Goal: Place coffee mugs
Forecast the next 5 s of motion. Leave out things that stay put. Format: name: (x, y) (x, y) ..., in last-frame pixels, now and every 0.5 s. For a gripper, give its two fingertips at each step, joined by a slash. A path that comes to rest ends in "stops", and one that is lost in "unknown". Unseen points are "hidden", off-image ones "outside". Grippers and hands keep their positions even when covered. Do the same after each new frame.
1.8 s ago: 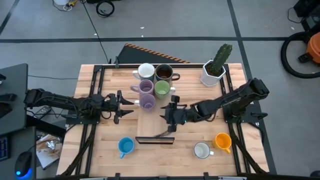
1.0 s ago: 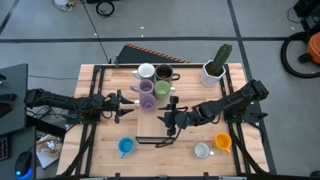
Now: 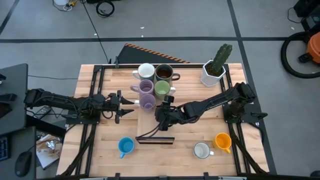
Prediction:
robot's right gripper: (156, 113)/(157, 106) (153, 113)/(155, 106) (155, 113)/(157, 106) (178, 116)/(178, 109) (198, 118)/(199, 111) (205, 130)/(208, 124) (204, 142)/(206, 136) (207, 149)/(209, 142) (213, 153)/(213, 146) (212, 159)/(214, 151) (211, 158)/(213, 151)

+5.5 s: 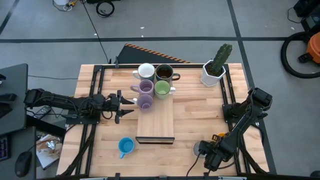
white mug with dark rim: (202, 150) (200, 148) (198, 139) (194, 127) (193, 122) (189, 109) (178, 102) (172, 103) (165, 103) (163, 104) (163, 105)
robot's right gripper: (209, 158)/(210, 152) (208, 154)/(209, 152) (207, 145)/(207, 142) (203, 132)/(204, 129) (202, 127)/(203, 124) (198, 114)/(198, 111) (187, 108)/(187, 105) (173, 109)/(174, 106) (173, 106)/(173, 104) (174, 107)/(175, 103) (175, 108)/(176, 101)

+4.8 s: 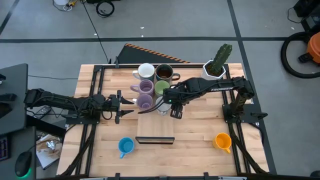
robot's left gripper: (134, 104)/(134, 110) (134, 104)/(134, 111) (134, 104)/(134, 111) (133, 106)/(133, 112) (129, 120)/(128, 124) (123, 126)/(123, 131) (114, 142)/(117, 146) (114, 158)/(117, 161) (117, 160)/(120, 163) (113, 159)/(120, 163) (118, 154)/(125, 158)
robot's right gripper: (174, 107)/(175, 101) (175, 107)/(177, 99) (181, 105)/(184, 95) (186, 106)/(189, 95) (184, 109)/(186, 98) (182, 112)/(183, 101) (181, 112)/(181, 102) (180, 113)/(180, 102) stops

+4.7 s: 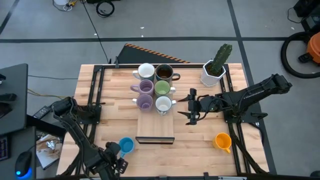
blue mug: (126, 146) (127, 145) (127, 145) (126, 145) (125, 144) (121, 139) (118, 134) (118, 129) (121, 125) (127, 124) (132, 124)
robot's left gripper: (113, 158)/(121, 162) (120, 152)/(127, 156) (120, 153)/(127, 156) (122, 152)/(125, 155) (120, 151)/(121, 152) (114, 145)/(115, 146) (110, 137)/(110, 138) (110, 130)/(110, 131) (111, 123)/(112, 124) (118, 124)/(118, 126) (124, 122)/(124, 123)

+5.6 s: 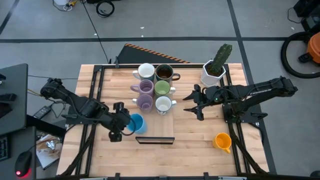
blue mug: (136, 123) (139, 123) (142, 123) (144, 123) stops
robot's left gripper: (128, 124)/(128, 125) (130, 124)/(130, 126) (134, 123)/(134, 125) (137, 124)/(137, 126) (137, 121)/(137, 127) (132, 120)/(132, 127) (126, 116)/(126, 123) (127, 115)/(126, 120) (127, 113)/(127, 118) (125, 109)/(125, 114) (125, 108)/(125, 113)
robot's right gripper: (184, 110)/(183, 100) (184, 110)/(183, 100) (184, 110)/(183, 100) (184, 110)/(183, 100) (184, 110)/(183, 101) (184, 111)/(183, 101) (186, 115)/(184, 106) (192, 116)/(192, 108) (198, 122)/(199, 114) (214, 132)/(215, 124) (219, 144)/(225, 138)

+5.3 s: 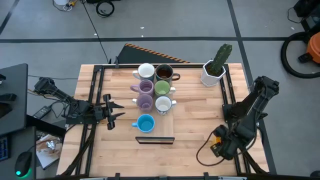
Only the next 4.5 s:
yellow mug: (222, 142) (222, 142) (222, 142) (222, 142) (220, 140) (217, 138) (206, 132) (194, 126) (185, 124) (178, 122)
robot's right gripper: (222, 150)/(229, 146) (224, 157)/(232, 153) (225, 155)/(232, 152) (224, 153)/(230, 150) (224, 151)/(227, 149) (224, 148)/(225, 146) (214, 139)/(215, 138) (204, 132)/(205, 130) (196, 126)/(196, 124) (189, 126)/(189, 124)

